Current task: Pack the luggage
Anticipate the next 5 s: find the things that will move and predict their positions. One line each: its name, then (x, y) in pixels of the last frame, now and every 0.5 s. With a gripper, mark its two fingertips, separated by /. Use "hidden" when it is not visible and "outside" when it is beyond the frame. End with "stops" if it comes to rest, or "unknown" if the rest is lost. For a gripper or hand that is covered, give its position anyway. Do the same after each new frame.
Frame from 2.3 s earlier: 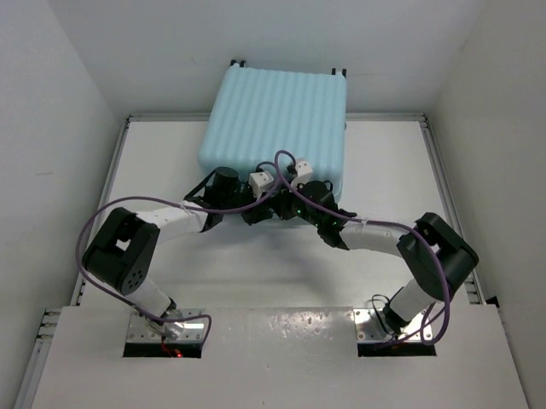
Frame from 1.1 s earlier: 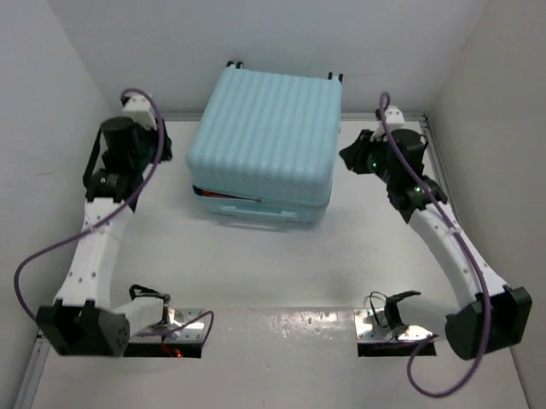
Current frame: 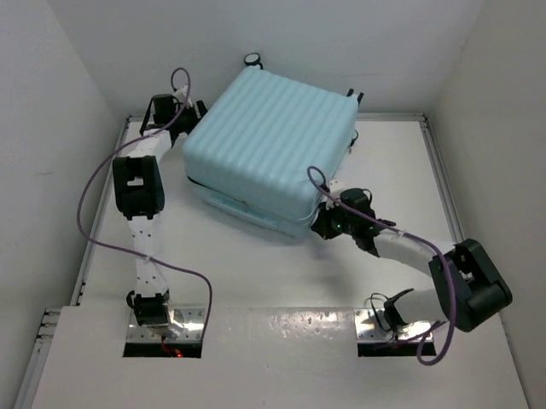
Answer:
light blue wheeled suitcase: (270, 150) (250, 150) (248, 150) (247, 150) (247, 150) (248, 150) (240, 153) (238, 153) (238, 153) (237, 153) (235, 147)
robot's left gripper: (212, 127)/(223, 124) (71, 125)/(90, 108) (150, 218)/(162, 205) (186, 207)/(196, 197) (191, 209)/(200, 202) (194, 203)/(195, 203) (177, 198)/(178, 197) (170, 195)/(171, 195) stops
robot's right gripper: (310, 227)/(310, 227) (245, 240)/(245, 239) (204, 238)/(208, 229) (287, 197)/(294, 190) (335, 200)/(347, 197) (344, 200)/(355, 198) (321, 204)/(331, 199) (296, 205)/(309, 199) (288, 197)/(298, 192) (293, 192)/(294, 192) (314, 186)/(314, 186)

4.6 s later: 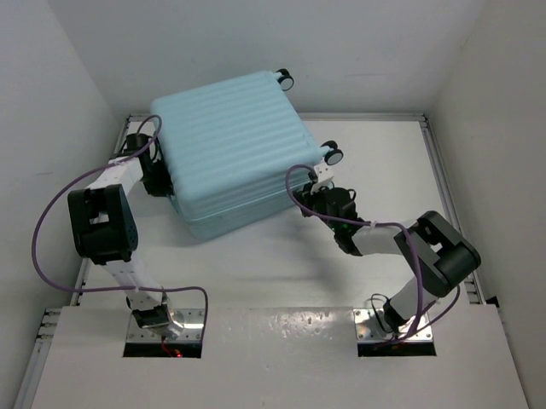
light blue wheeled suitcase: (237, 153) (235, 146) (233, 140) (233, 137) (233, 137) (231, 141) (225, 153) (221, 167) (234, 157) (242, 151) (242, 151)
robot's left gripper: (169, 195)/(170, 194) (169, 196)/(170, 195) (169, 184)/(170, 183) (170, 179)/(172, 179) (162, 180)/(175, 176) (145, 167)/(169, 160) (115, 193)/(136, 175) (127, 229)/(140, 207) (145, 189)/(157, 169) (134, 157)/(151, 142) (138, 162)/(157, 149)
robot's right gripper: (296, 193)/(296, 192) (319, 184)/(320, 184) (317, 163)/(317, 163) (303, 135)/(304, 135) (295, 123)/(301, 126) (299, 157)/(303, 161) (285, 212)/(290, 217) (297, 215)/(304, 214) (327, 192)/(340, 192) (332, 138)/(359, 127) (330, 148)/(345, 133)

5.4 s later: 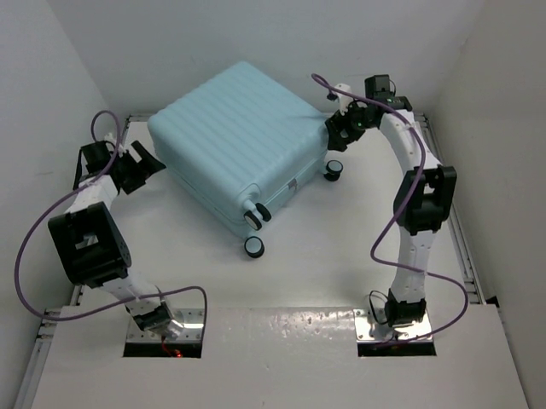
light blue wheeled suitcase: (242, 151) (245, 149) (249, 147) (246, 145) (235, 142) (230, 141) (230, 141) (229, 140) (217, 139) stops
robot's left gripper: (145, 180)/(164, 165) (161, 198)/(170, 186) (155, 170)/(167, 154) (133, 187)/(147, 168) (129, 186)/(145, 166) (152, 174)/(161, 163) (118, 177)/(136, 157) (116, 200)/(136, 182) (127, 202)/(144, 184) (178, 193)/(199, 185) (190, 193)/(213, 182)
robot's right gripper: (329, 148)/(343, 132) (369, 110)/(392, 109) (363, 175)/(375, 182) (316, 176)/(324, 186) (292, 171)/(299, 182) (281, 185)/(290, 193) (283, 193)/(292, 189) (260, 214)/(266, 212) (227, 208)/(235, 205) (269, 185)/(286, 175) (302, 196)/(323, 189)

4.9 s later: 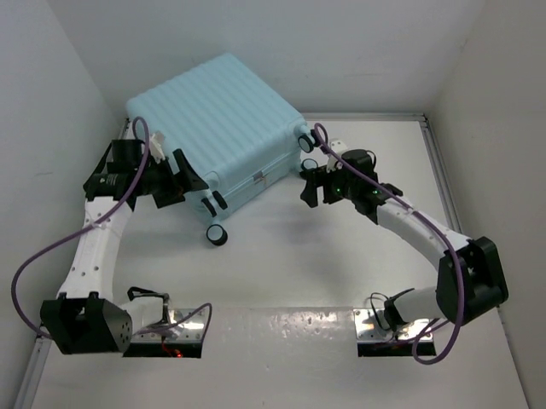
light blue wheeled suitcase: (217, 139) (217, 139) (217, 139) (217, 139) (217, 139) (217, 139) (217, 139) (217, 139) (215, 139) (210, 137) (205, 136)
robot's left gripper: (187, 198)/(208, 186) (201, 218)/(225, 203) (203, 198)/(225, 179) (214, 207)/(230, 194) (215, 208)/(228, 197) (215, 208)/(228, 197) (215, 209)/(229, 198) (214, 209)/(228, 198) (211, 207)/(225, 196) (195, 204)/(207, 193) (177, 200)/(188, 190)
robot's right gripper: (302, 195)/(323, 187) (303, 200)/(324, 194) (302, 202)/(323, 197) (300, 205)/(320, 201) (292, 198)/(302, 193) (266, 189)/(278, 181) (259, 186)/(265, 181) (257, 184)/(260, 182) (263, 184)/(263, 184) (285, 168)/(285, 168) (292, 163)/(292, 163)

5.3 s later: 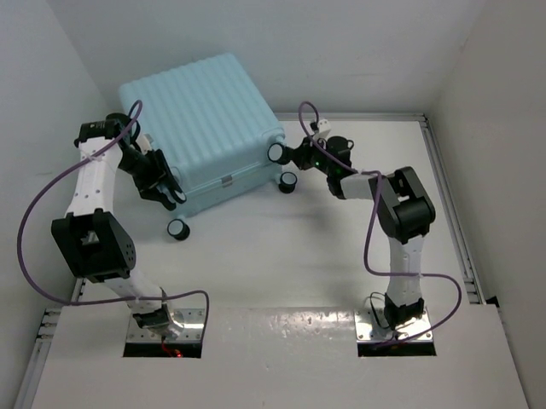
robot's left gripper: (167, 200)/(179, 192) (158, 199)/(171, 192) (152, 198)/(178, 193) (149, 187)/(178, 184) (132, 146)/(166, 144) (111, 148)/(147, 142) (97, 161)/(133, 152) (87, 179)/(116, 162) (120, 156)/(144, 144) (120, 159)/(144, 148) (122, 165)/(146, 152)
robot's right gripper: (291, 152)/(292, 152) (274, 126)/(275, 126) (272, 128)/(285, 127) (299, 140)/(312, 139) (297, 146)/(313, 144) (267, 134)/(285, 125) (266, 161)/(281, 151) (297, 198)/(308, 187) (322, 203)/(338, 187) (279, 176)/(300, 165) (279, 160)/(292, 155)

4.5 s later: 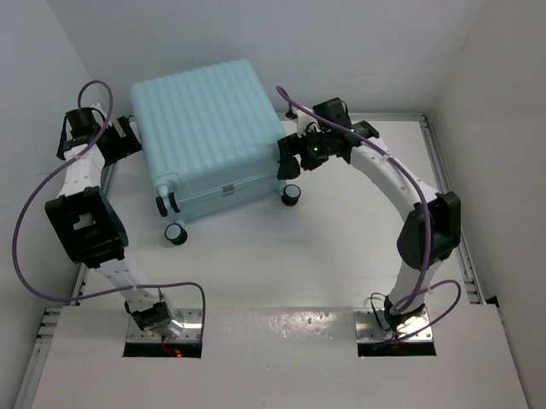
light blue wheeled suitcase: (210, 141) (211, 140) (220, 151) (234, 168) (250, 161) (247, 157) (219, 146) (213, 142) stops
robot's left gripper: (120, 159)/(144, 147) (122, 164)/(146, 152) (128, 168)/(151, 155) (147, 154)/(165, 145) (185, 119)/(205, 115) (79, 109)/(112, 96) (138, 169)/(163, 173) (153, 179)/(173, 198) (153, 192)/(173, 212) (161, 200)/(174, 214) (162, 200)/(175, 213)
robot's right gripper: (280, 176)/(301, 165) (279, 160)/(292, 155) (284, 179)/(297, 170) (311, 196)/(325, 181) (347, 199)/(347, 198) (291, 225)/(291, 225) (235, 196)/(236, 195) (265, 180)/(276, 171) (267, 212)/(281, 204) (251, 202)/(265, 192) (249, 192)/(260, 186)

